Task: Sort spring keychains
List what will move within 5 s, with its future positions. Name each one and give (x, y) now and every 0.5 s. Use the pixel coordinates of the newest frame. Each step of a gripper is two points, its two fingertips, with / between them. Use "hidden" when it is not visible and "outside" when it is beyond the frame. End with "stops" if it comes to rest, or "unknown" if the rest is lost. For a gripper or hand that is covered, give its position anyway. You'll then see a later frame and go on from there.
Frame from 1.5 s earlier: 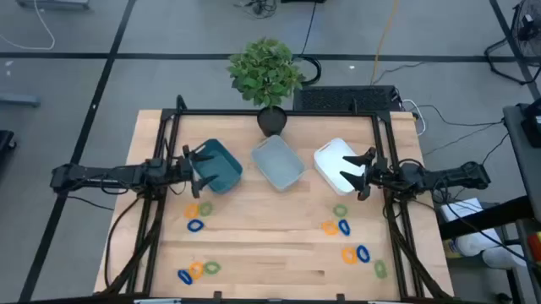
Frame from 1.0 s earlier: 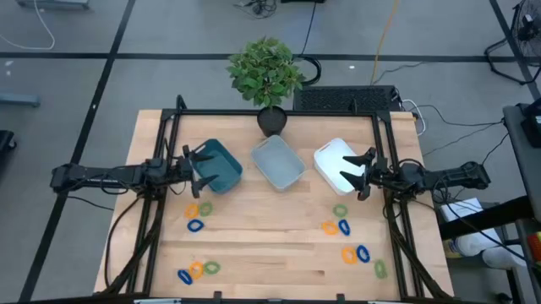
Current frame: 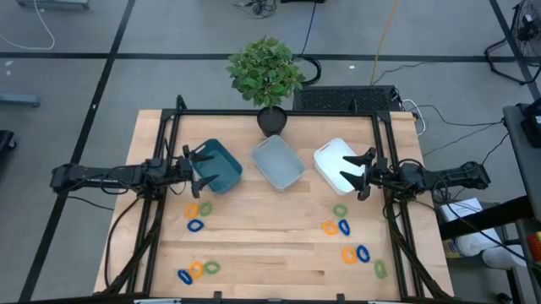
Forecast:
robot's right gripper: (341, 171)/(344, 158) (341, 171)/(344, 158) (341, 171)/(344, 158) (341, 171)/(344, 158) (341, 171)/(344, 158) (341, 171)/(344, 158) (341, 171)/(344, 158) (341, 170)/(343, 158) (343, 165)/(347, 151) (340, 152)/(348, 137) (339, 157)/(346, 139)

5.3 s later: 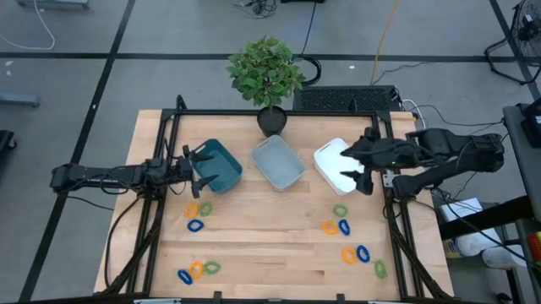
robot's right gripper: (340, 172)/(343, 152) (336, 189)/(337, 170) (348, 205)/(347, 186) (352, 224)/(352, 205) (347, 229)/(347, 209) (347, 229)/(348, 210) (335, 237)/(336, 219) (333, 246)/(332, 228) (333, 245)/(332, 228) (332, 244)/(331, 228) (332, 240)/(331, 232)

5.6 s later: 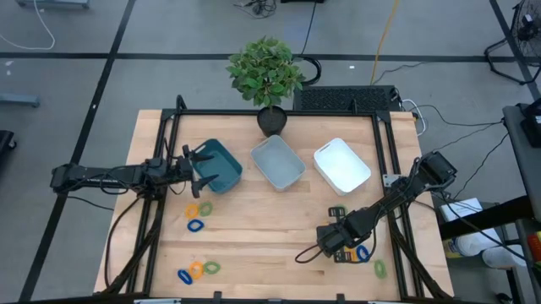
robot's right gripper: (331, 236)/(331, 236) (337, 227)/(337, 227) (338, 216)/(338, 216) (339, 196)/(339, 196) (335, 171)/(335, 170) (341, 151)/(341, 151) (348, 146)/(348, 146) (348, 155)/(348, 155) (340, 165)/(340, 165) (339, 169)/(339, 169) (336, 171)/(341, 166)

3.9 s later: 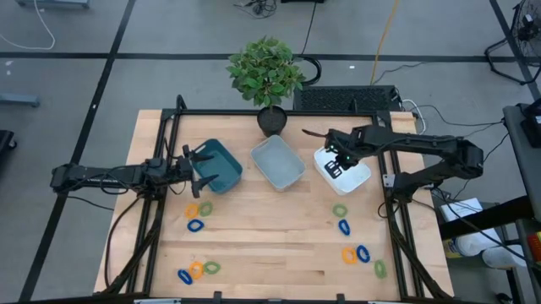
robot's right gripper: (341, 162)/(341, 162) (340, 168)/(340, 168) (337, 170)/(340, 167) (333, 172)/(341, 164) (332, 169)/(340, 161) (339, 162)/(346, 154) (353, 176)/(358, 166) (355, 188)/(360, 178) (360, 211)/(365, 199) (361, 236)/(366, 224) (367, 258)/(372, 247)

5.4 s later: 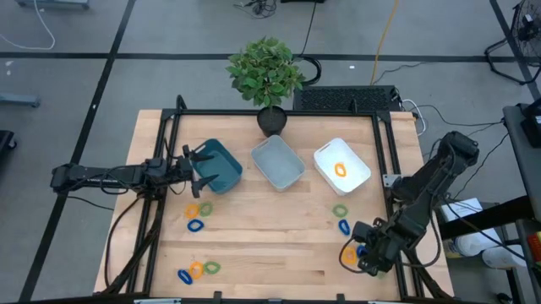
orange spring keychain: (349, 255) (349, 255) (349, 255) hidden hidden hidden hidden (357, 246) (353, 243) hidden hidden
robot's right gripper: (361, 261)/(366, 250) (353, 256)/(356, 244) (349, 252)/(352, 240) (348, 253)/(350, 241) (350, 248)/(350, 247) (354, 250)/(354, 250) (358, 247)/(358, 247) (359, 243)/(359, 243) (348, 237)/(348, 236) (322, 215)/(322, 215) (314, 186)/(314, 186)

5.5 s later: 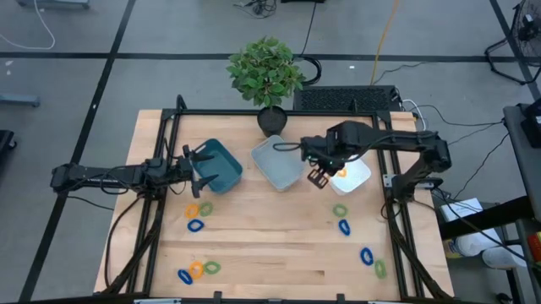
robot's right gripper: (329, 166)/(329, 166) (338, 158)/(338, 158) (341, 160)/(341, 160) (344, 160)/(344, 160) (344, 164)/(344, 164) (342, 166)/(347, 163) (338, 168)/(350, 160) (333, 169)/(345, 159) (332, 171)/(341, 158) (335, 190)/(339, 174) (343, 212)/(350, 196)

